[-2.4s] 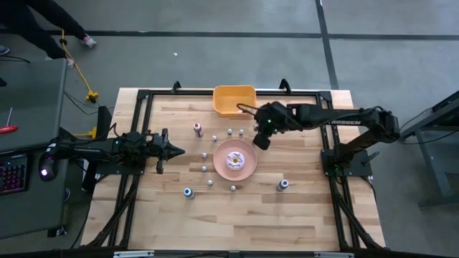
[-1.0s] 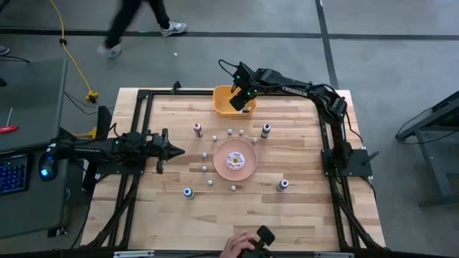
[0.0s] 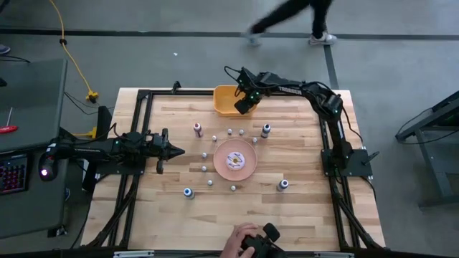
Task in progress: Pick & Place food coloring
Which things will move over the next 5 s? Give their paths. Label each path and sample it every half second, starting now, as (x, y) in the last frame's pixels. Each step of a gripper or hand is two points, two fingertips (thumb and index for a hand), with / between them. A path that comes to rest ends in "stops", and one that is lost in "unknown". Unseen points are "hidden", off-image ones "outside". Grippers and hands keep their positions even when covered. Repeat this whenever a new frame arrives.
right gripper: (247, 103)/(251, 106) (247, 104)/(251, 107) (247, 104)/(252, 107) (247, 104)/(252, 107) (247, 104)/(252, 107) (247, 103)/(253, 108) (247, 102)/(255, 108) (244, 97)/(252, 103) (247, 108)/(256, 112) (252, 122)/(262, 125) (256, 142)/(266, 142)

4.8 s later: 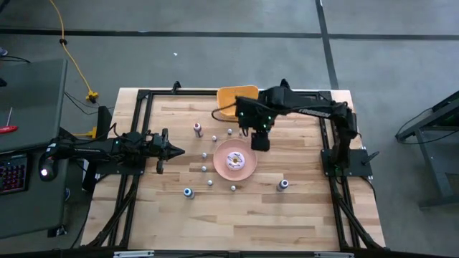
right gripper: (255, 131)/(265, 132) (258, 159)/(268, 158) (254, 183)/(264, 180) (246, 192)/(256, 188) (234, 189)/(244, 187) (230, 186)/(240, 187) (228, 184)/(236, 190) stops

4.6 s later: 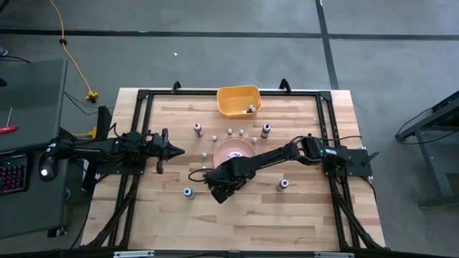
right gripper: (229, 186)/(236, 190) (231, 186)/(235, 189) (228, 184)/(233, 187) (228, 160)/(233, 163) (238, 118)/(242, 122) (248, 93)/(252, 96) (250, 93)/(254, 97) (249, 93)/(253, 97) (247, 93)/(250, 97) (247, 94)/(250, 98) (249, 97)/(253, 100)
human hand: outside outside outside outside outside outside (268, 251)/(269, 239) (261, 245)/(263, 234) (250, 234)/(252, 225) (245, 227)/(249, 220) (247, 223)/(251, 217)

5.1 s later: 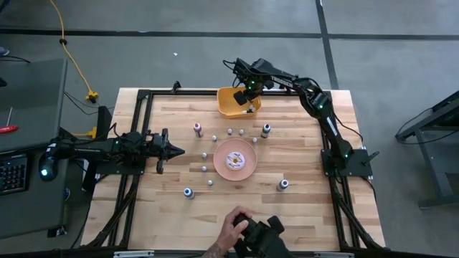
right gripper: (250, 97)/(253, 100) (251, 98)/(254, 101) (252, 98)/(255, 102) (252, 98)/(255, 102) (251, 98)/(256, 102) (250, 96)/(256, 101) (251, 92)/(258, 98) (251, 91)/(259, 96) (252, 100)/(261, 103) (256, 117)/(265, 118) (261, 120)/(270, 125)
human hand: (247, 222)/(252, 216) (247, 223)/(252, 216) (248, 223)/(252, 216) (248, 222)/(252, 216) (248, 222)/(252, 216) (249, 223)/(253, 217) (252, 225)/(255, 218) (256, 243)/(262, 237) outside outside outside

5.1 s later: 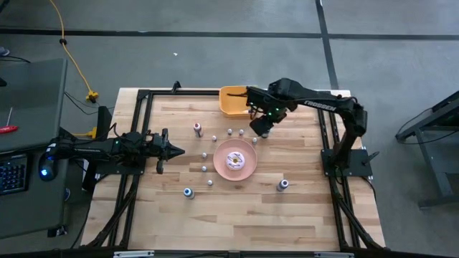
dark food coloring bottle: (265, 130) (265, 130) (265, 130) (265, 130) (265, 130) (265, 130) (266, 130) (264, 127) hidden (246, 87) (236, 82)
right gripper: (263, 120)/(270, 126) (265, 120)/(273, 127) (260, 120)/(269, 127) (260, 122)/(270, 130) (260, 124)/(270, 132) (262, 126)/(270, 133) (263, 127)/(270, 132) (262, 122)/(269, 127) (259, 104)/(266, 109) (250, 85)/(255, 91) (237, 76)/(242, 83)

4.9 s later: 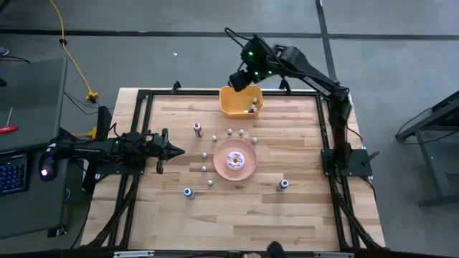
dark food coloring bottle: (236, 82) hidden hidden hidden hidden (232, 97) (232, 99) (232, 100) (238, 106) stops
right gripper: (238, 76)/(243, 82) (233, 77)/(238, 83) (230, 88)/(235, 95) (231, 91)/(236, 97) (232, 92)/(237, 98) (232, 92)/(237, 99) (231, 92)/(238, 100) (230, 92)/(239, 101) (229, 89)/(238, 99) (228, 87)/(237, 97) (234, 85)/(244, 94)
human hand: outside (250, 257)/(259, 253) (237, 247)/(240, 235) (234, 243)/(238, 233) (233, 241)/(237, 231) (232, 239)/(237, 230) (232, 238)/(237, 229) (232, 238)/(237, 229) (232, 239)/(237, 229) (236, 246)/(240, 236) (245, 255)/(252, 250)

